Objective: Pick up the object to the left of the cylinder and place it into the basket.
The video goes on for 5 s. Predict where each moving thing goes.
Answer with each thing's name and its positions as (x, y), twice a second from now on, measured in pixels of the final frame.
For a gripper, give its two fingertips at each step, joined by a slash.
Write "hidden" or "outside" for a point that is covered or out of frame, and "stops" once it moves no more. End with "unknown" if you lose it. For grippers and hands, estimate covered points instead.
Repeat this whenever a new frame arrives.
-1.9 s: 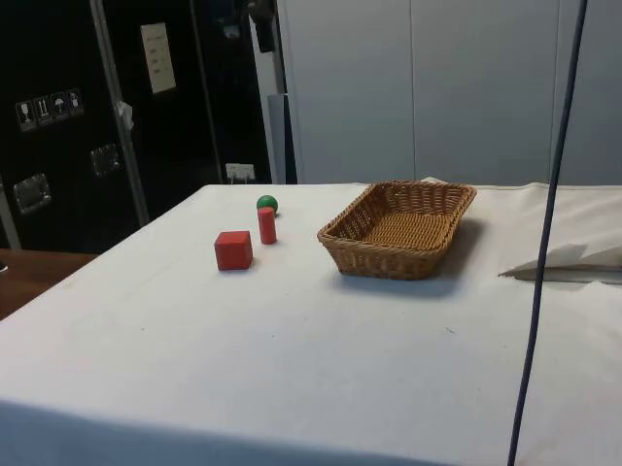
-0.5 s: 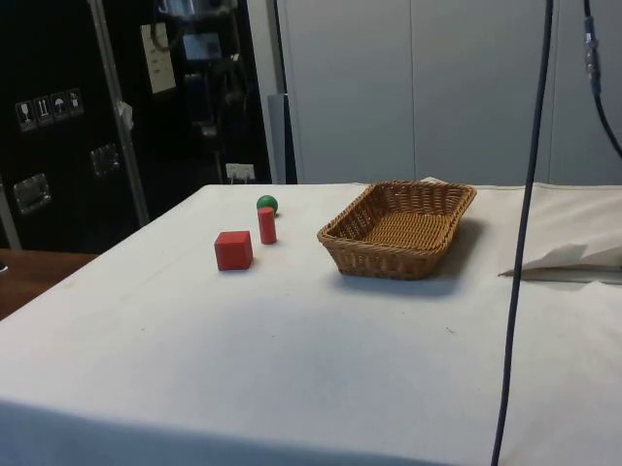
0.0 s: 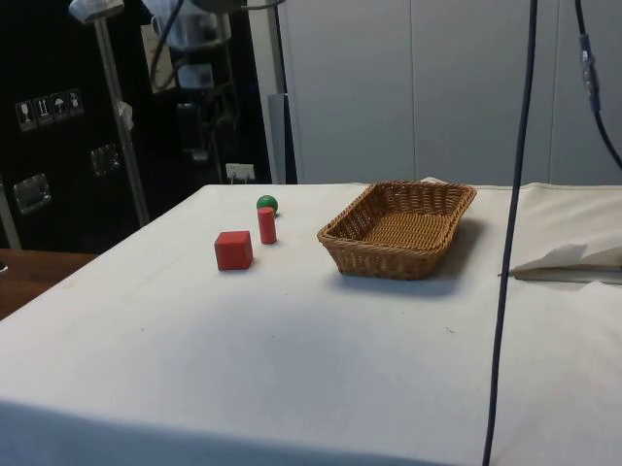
red cube: (233, 250) (233, 250) (233, 250) (233, 250) (233, 250) (234, 248) (234, 243) (234, 242) (233, 242) (232, 247) (227, 231)
black two-finger gripper: (202, 175)/(221, 157) (203, 195)/(220, 176) (206, 219)/(222, 196) (210, 241)/(225, 216) (217, 254)/(231, 229) (224, 255)/(236, 230) (226, 253)/(238, 228) (225, 254)/(237, 230) (224, 255)/(236, 231) (229, 256)/(235, 239) (225, 238)/(230, 224)

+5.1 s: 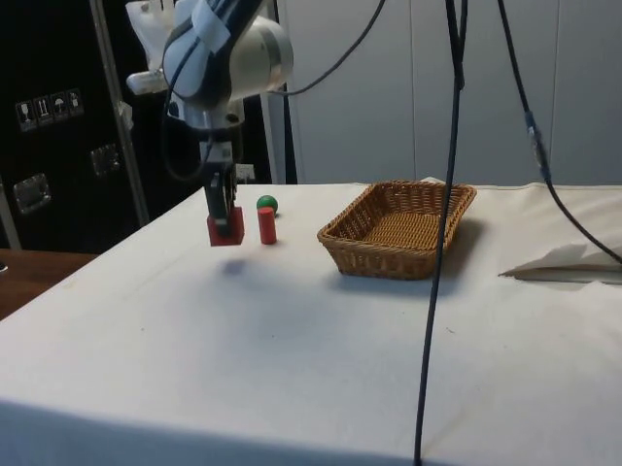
red cube: (225, 226) (221, 198) (226, 173) (241, 157) (261, 147) (283, 141) (306, 138) (326, 138) (347, 145) (363, 153) (378, 161)
black two-finger gripper: (224, 234)/(228, 219) (218, 205)/(223, 192) (224, 179)/(228, 168) (241, 163)/(243, 152) (261, 152)/(262, 142) (284, 146)/(284, 136) (307, 144)/(307, 134) (328, 143)/(326, 133) (349, 150)/(346, 140) (367, 158)/(362, 148) (383, 167)/(376, 156)

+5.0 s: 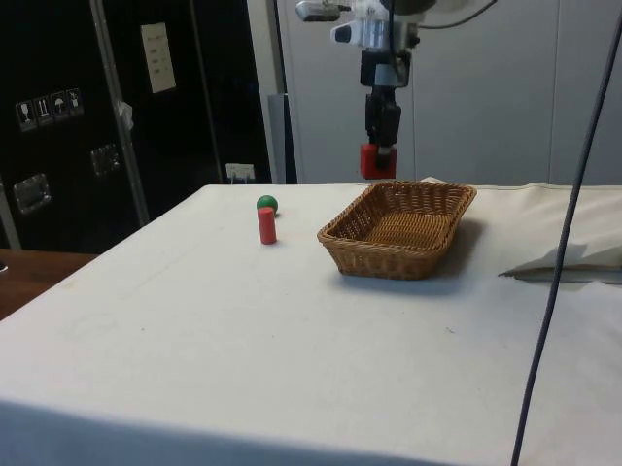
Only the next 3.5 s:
red cube: (378, 161) (394, 188) (402, 201) (412, 216) stops
black two-finger gripper: (383, 167)/(376, 156) (399, 196)/(392, 183) (408, 210)/(400, 195) (418, 225)/(408, 209) (420, 228)/(408, 207) (418, 221)/(403, 198) (402, 201)/(392, 182) (393, 195)/(384, 176)

